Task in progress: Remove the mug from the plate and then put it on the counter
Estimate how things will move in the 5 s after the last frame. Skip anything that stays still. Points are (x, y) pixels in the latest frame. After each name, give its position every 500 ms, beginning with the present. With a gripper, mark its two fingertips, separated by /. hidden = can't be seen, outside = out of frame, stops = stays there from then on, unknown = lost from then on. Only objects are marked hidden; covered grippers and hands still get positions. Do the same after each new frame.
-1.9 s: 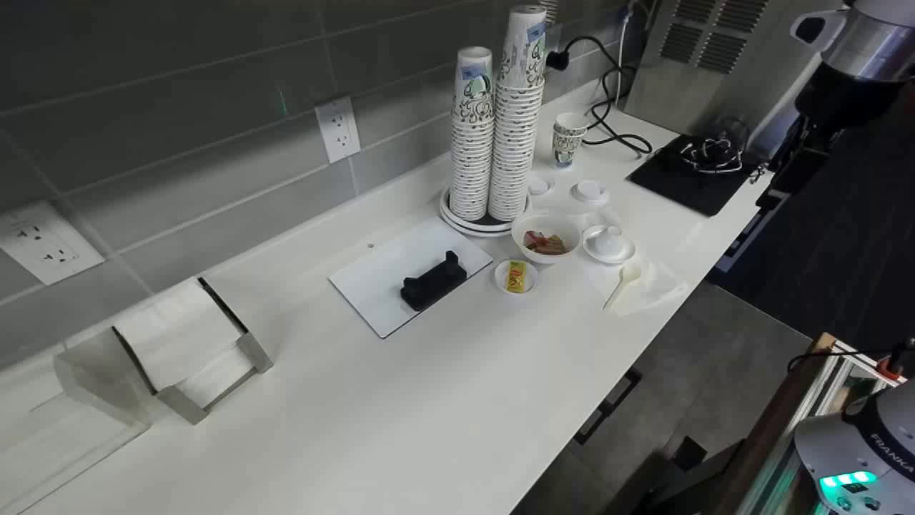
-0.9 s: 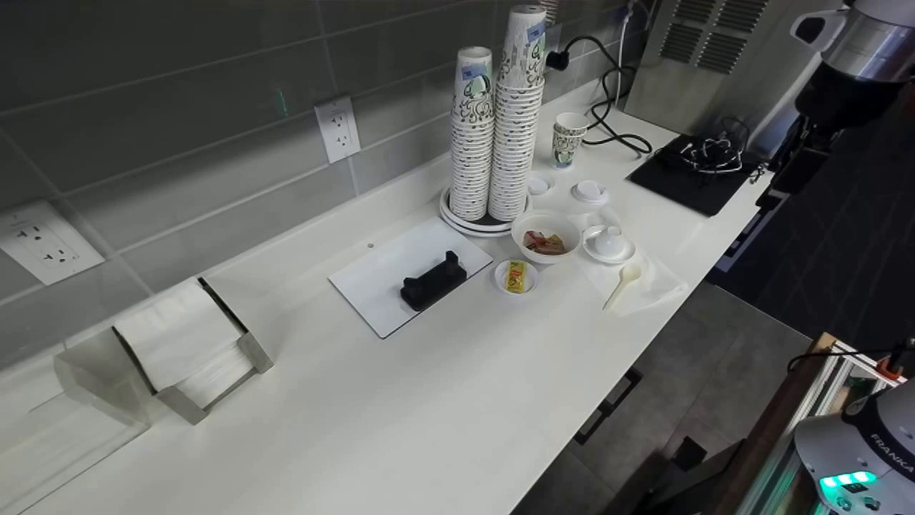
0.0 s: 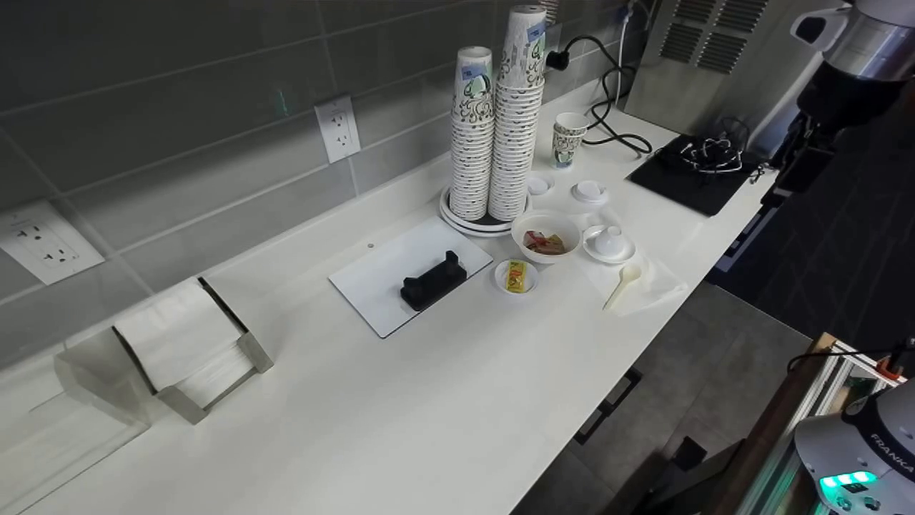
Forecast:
gripper: (777, 165)/(769, 200) (770, 146)/(787, 178) (714, 144)/(740, 174) (702, 146)/(728, 175) (695, 149)/(723, 178) (670, 170)/(705, 197) (640, 174)/(669, 203) (624, 191)/(653, 218) (621, 198)/(650, 224) (613, 204)/(642, 229) (603, 215)/(630, 237)

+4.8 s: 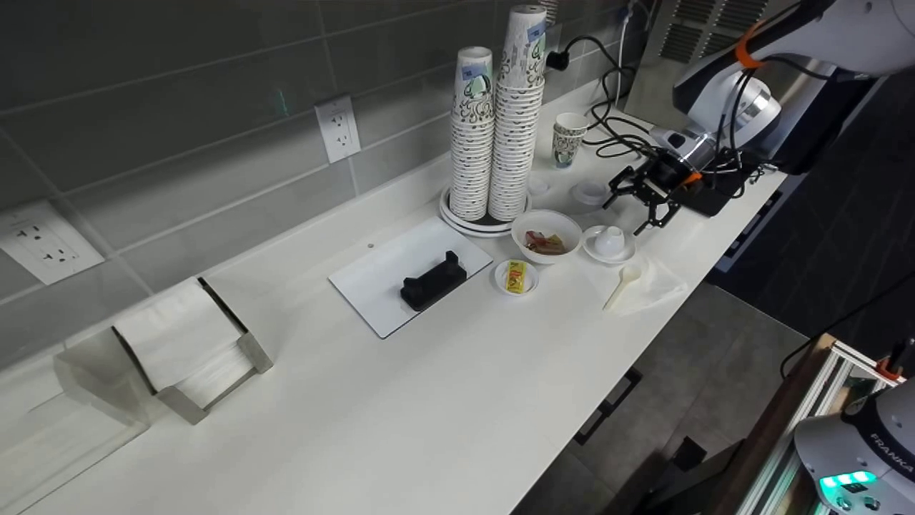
gripper: (606, 211)/(635, 235) (601, 225)/(620, 240) (605, 227)/(614, 233) (609, 230)/(610, 230) (612, 231)/(612, 231) (608, 220)/(615, 226) (621, 217)/(652, 228) (628, 213)/(671, 223) (629, 207)/(672, 211) (584, 199)/(623, 203) (586, 206)/(621, 209)

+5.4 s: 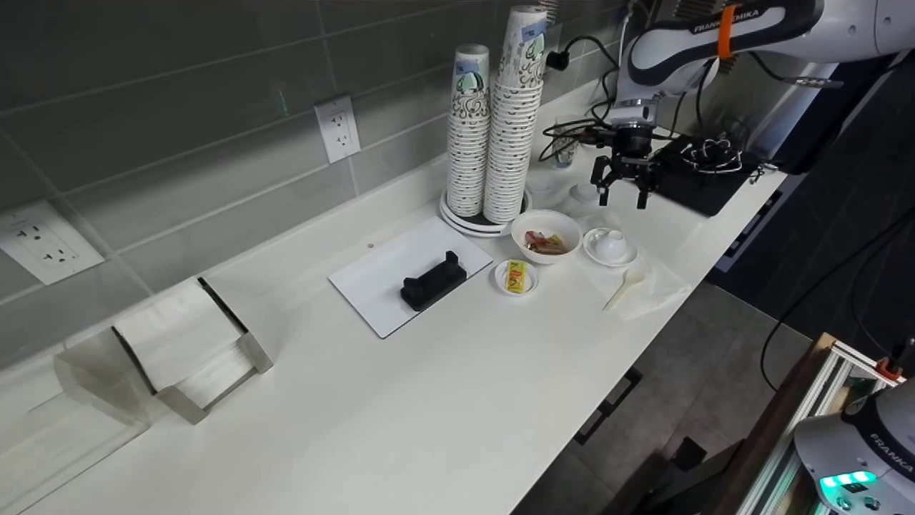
small white mug: (610, 245) (610, 245) (610, 245) (610, 245) (610, 245) (610, 245) (610, 244) (609, 238) (610, 227) (616, 222) (630, 220)
gripper: (606, 207)/(641, 209) (605, 211)/(640, 211) (603, 217)/(634, 216) (597, 229)/(621, 229) (588, 233)/(610, 234) (593, 233)/(600, 233) (594, 233)/(598, 233) (594, 228)/(598, 228) (600, 216)/(604, 218) (607, 209)/(611, 210) (620, 205)/(624, 206)

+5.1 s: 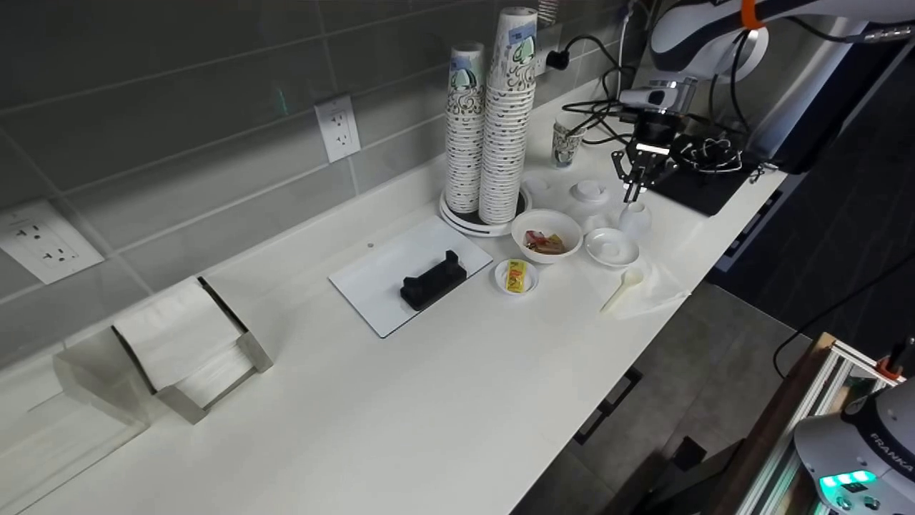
small white mug: (633, 219) (666, 212) (659, 215) (655, 212) (642, 204) (629, 200) (618, 197) (611, 198) (612, 202) stops
gripper: (629, 203)/(634, 204) (660, 199)/(665, 200) (654, 208)/(659, 209) (652, 207)/(657, 208) (646, 198)/(650, 200) (638, 206)/(641, 206) (629, 202)/(632, 201) (624, 204)/(625, 202) (629, 209)/(631, 208) stops

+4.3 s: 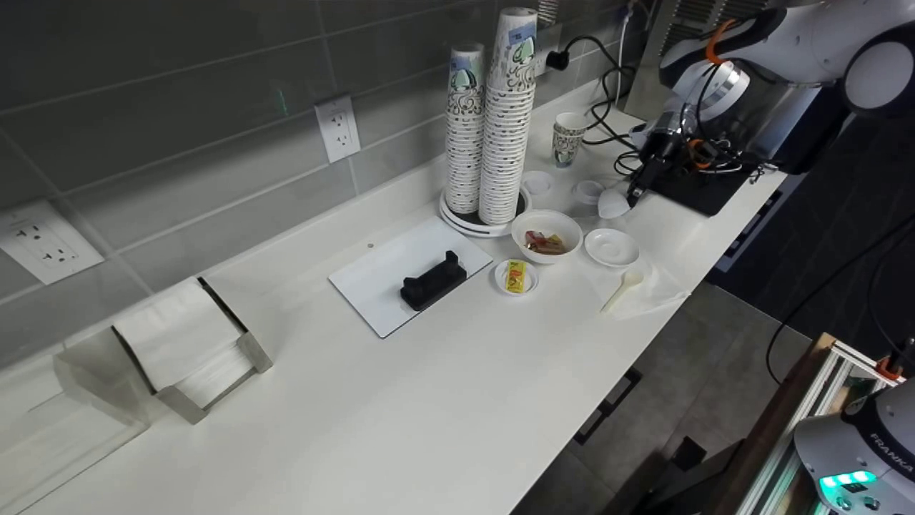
gripper: (630, 209)/(631, 208) (629, 210)/(630, 209) (624, 215)/(624, 213) (619, 217)/(619, 215) (621, 219)/(621, 217) (623, 223)/(622, 217) (627, 225)/(621, 207) (626, 220)/(619, 199) (618, 221)/(604, 209) (635, 213)/(612, 211) (648, 199)/(625, 210)

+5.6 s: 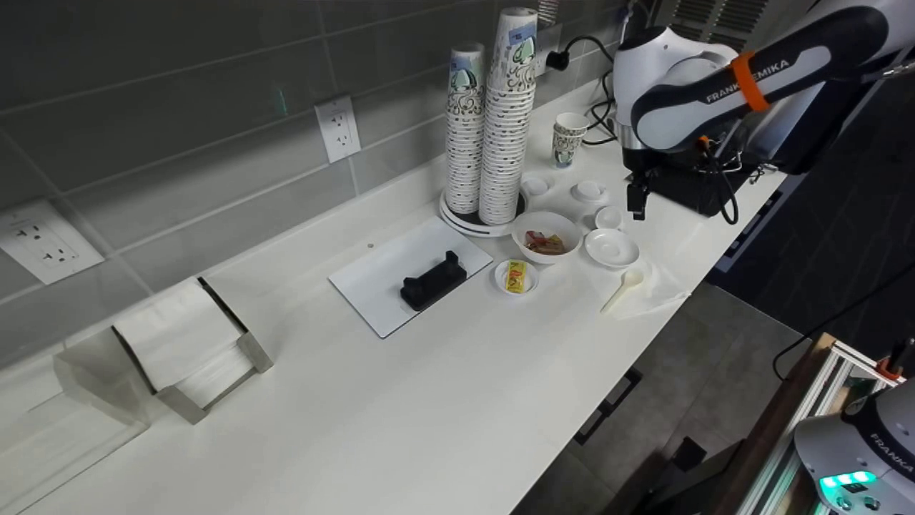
gripper: (651, 190)/(639, 217) (650, 176)/(648, 209) (651, 177)/(649, 210) (629, 169)/(625, 203) (615, 173)/(609, 206) (613, 180)/(607, 211) (615, 182)/(610, 209) (618, 185)/(613, 205) (619, 186)/(616, 200) (620, 189)/(617, 202) (614, 185)/(610, 200)

